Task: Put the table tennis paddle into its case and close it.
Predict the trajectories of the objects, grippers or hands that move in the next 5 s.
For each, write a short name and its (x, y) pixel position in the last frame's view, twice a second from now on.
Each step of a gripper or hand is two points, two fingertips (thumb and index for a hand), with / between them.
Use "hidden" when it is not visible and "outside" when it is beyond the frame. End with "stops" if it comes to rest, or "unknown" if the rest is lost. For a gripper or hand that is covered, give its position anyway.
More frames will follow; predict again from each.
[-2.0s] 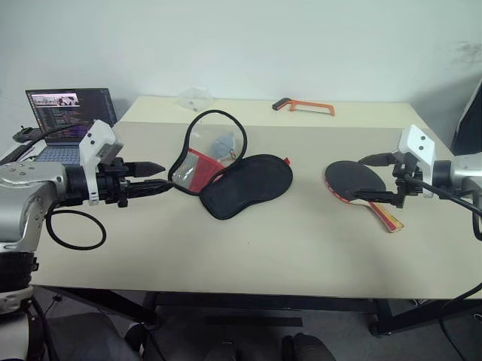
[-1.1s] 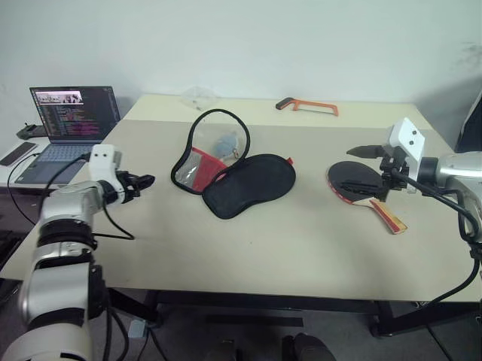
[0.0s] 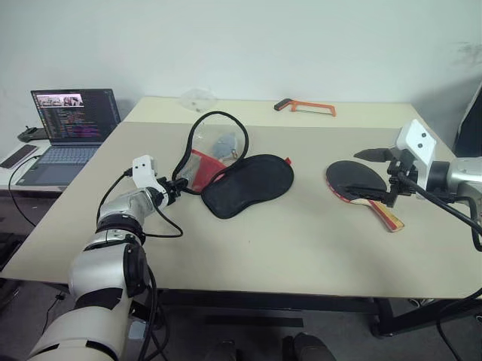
black and red paddle case: (230, 168) (236, 167) (256, 163) (271, 160) (268, 161) (269, 162) (274, 163) (270, 162) (264, 163) (259, 163) (254, 163)
table tennis paddle: (361, 190) (365, 191) (366, 191) (364, 190) (364, 190) (364, 190) (364, 190) (362, 190) (357, 189) (352, 187) (348, 186)
blue plush zipper charm: (224, 147) (230, 146) (236, 146) (236, 146) (236, 147) (237, 148) (240, 148) (236, 148) (231, 148) (225, 149) (220, 149)
left gripper: (183, 180)/(188, 183) (194, 180)/(200, 182) (216, 177)/(222, 184) (234, 174)/(244, 181) (232, 177)/(243, 185) (233, 180)/(246, 189) (249, 183)/(260, 189) (230, 180)/(246, 189) (216, 183)/(231, 195) (201, 185)/(216, 200) (195, 190)/(209, 207)
right gripper: (354, 155)/(345, 189) (351, 153)/(343, 187) (352, 154)/(343, 188) (353, 156)/(344, 191) (354, 156)/(346, 190) (355, 156)/(347, 190) (355, 155)/(347, 190) (340, 160)/(326, 190) (318, 165)/(308, 185) (295, 169)/(290, 180) (276, 171)/(274, 175)

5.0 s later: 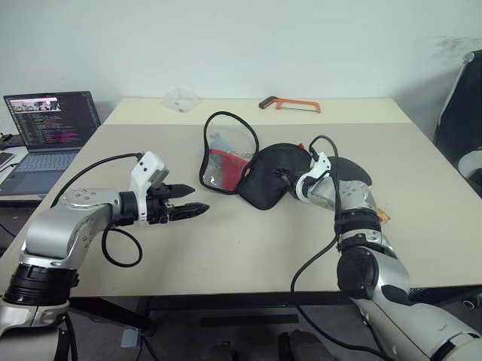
table tennis paddle: (348, 186) (346, 185) (346, 185) (346, 185) (345, 185) (345, 185) (347, 185) (347, 185) (347, 179) (348, 171) (285, 128)
left gripper: (195, 190)/(209, 207) (191, 187)/(206, 203) (193, 187)/(209, 203) (194, 186)/(210, 203) (196, 186)/(212, 202) (201, 183)/(216, 200) (208, 186)/(221, 204) (214, 186)/(224, 205) (216, 186)/(227, 205) (218, 186)/(229, 205) (222, 187)/(233, 206)
right gripper: (276, 171)/(274, 175) (286, 174)/(283, 183) (297, 170)/(294, 183) (295, 168)/(292, 179) (293, 165)/(290, 176) (299, 147)/(290, 151) (302, 172)/(290, 194) (369, 187)/(352, 196) (367, 186)/(353, 193) (363, 184)/(354, 188) (297, 146)/(288, 150)
human hand: outside outside (1, 188)/(4, 194) (3, 161)/(13, 168) (3, 138)/(17, 144) outside outside outside outside outside outside

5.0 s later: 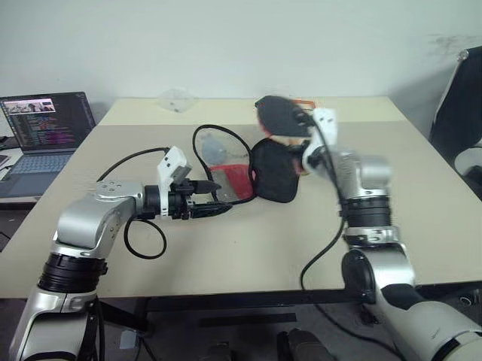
black and red paddle case: (249, 165) (250, 165) (250, 165) (250, 165) (251, 165) (253, 166) (256, 166) (270, 166) (283, 166) stops
table tennis paddle: (285, 128) (276, 152) (274, 159) (275, 162) (275, 162) (277, 163) (278, 162) (281, 162) (284, 162) (283, 162) (279, 161)
left gripper: (222, 187)/(233, 206) (217, 191)/(230, 211) (215, 191)/(230, 212) (214, 188)/(228, 208) (203, 178)/(219, 194) (180, 170)/(198, 180) (202, 182)/(218, 191) (242, 177)/(255, 185) (282, 172)/(291, 179) (268, 177)/(275, 182) (236, 187)/(239, 191)
right gripper: (297, 146)/(288, 150) (283, 165)/(274, 168) (280, 170)/(271, 173) (283, 169)/(272, 171) (290, 157)/(273, 164) (302, 163)/(283, 185) (307, 156)/(289, 181) (319, 149)/(298, 171) (331, 141)/(307, 161) (325, 148)/(311, 167) (309, 165)/(312, 181)

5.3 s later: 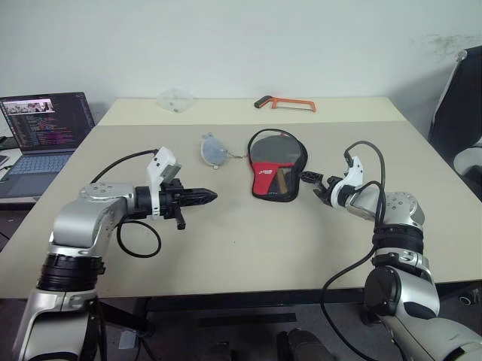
black and red paddle case: (277, 165) (276, 165) (274, 165) (275, 167) (276, 169) (271, 200) (267, 226) (267, 234) (268, 237) stops
table tennis paddle: (277, 161) (276, 161) (274, 161) (275, 163) (276, 165) (272, 195) (269, 220) (269, 228) stops
blue plush zipper charm: (214, 150) (213, 151) (211, 151) (213, 151) (215, 151) (228, 156) (237, 165) (238, 171) stops
left gripper: (216, 194)/(218, 196) (206, 189)/(215, 200) (201, 185)/(217, 204) (201, 184)/(217, 203) (200, 183)/(217, 202) (200, 184)/(216, 204) (201, 185)/(216, 206) (203, 186)/(217, 206) (203, 187)/(218, 207) (204, 169)/(223, 187) (209, 161)/(230, 175)
right gripper: (300, 175)/(313, 190) (291, 174)/(304, 191) (282, 174)/(294, 193) (282, 181)/(293, 195) (283, 188)/(291, 197) (285, 226)/(290, 232) (287, 256)/(289, 262) (286, 266)/(289, 273) (292, 265)/(296, 271) (290, 209)/(280, 225) (261, 192)/(243, 211)

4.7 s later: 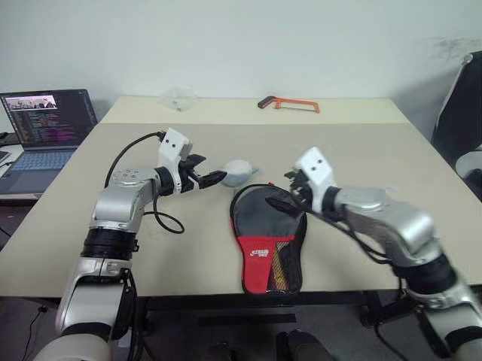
blue plush zipper charm: (238, 172) (241, 170) (241, 172) (242, 175) (239, 172) (236, 173) (248, 164) (264, 150) (285, 143) (303, 161) (300, 178)
left gripper: (206, 158)/(227, 174) (211, 162)/(233, 176) (225, 164)/(244, 177) (238, 166)/(256, 177) (238, 169)/(248, 179) (233, 171)/(240, 180) (244, 163)/(251, 172) (258, 150)/(266, 158) (277, 144)/(285, 152) (294, 160)/(301, 168) (287, 174)/(294, 186)
right gripper: (285, 175)/(265, 199) (246, 203)/(229, 219) (258, 202)/(243, 217) (270, 200)/(258, 215) (273, 202)/(261, 218) (271, 206)/(260, 222) (260, 216)/(249, 228) (249, 224)/(240, 232) (250, 224)/(242, 233) (251, 226)/(244, 235) (251, 228)/(245, 237)
human hand: outside outside outside outside outside outside outside (10, 173)/(4, 168) (21, 183)/(19, 171) (19, 196)/(22, 182) (19, 180)/(8, 174)

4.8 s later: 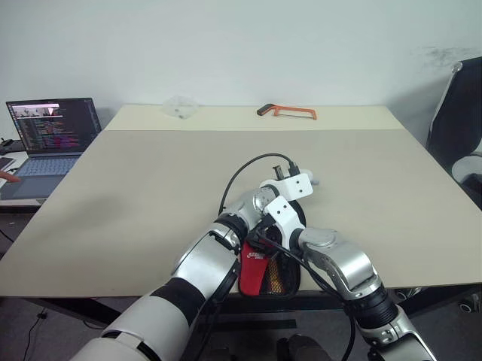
blue plush zipper charm: (302, 180) (296, 176) (293, 171) (292, 167) stops
left gripper: (294, 177)/(300, 185) (277, 170)/(285, 188) (256, 173)/(264, 194) (245, 186)/(255, 209) (252, 201)/(266, 220) (259, 217)/(278, 231) (259, 221)/(280, 234) (260, 222)/(278, 235) (262, 223)/(276, 236) stops
right gripper: (251, 227)/(244, 236) (252, 229)/(245, 239) (269, 210)/(258, 228) (285, 178)/(273, 200) (286, 170)/(273, 187) (287, 163)/(273, 174) (287, 162)/(274, 171) (279, 163)/(262, 169) (274, 164)/(254, 168) stops
human hand: (19, 180)/(8, 174) outside outside outside outside (14, 176)/(26, 178) (13, 177)/(25, 179) outside outside outside outside

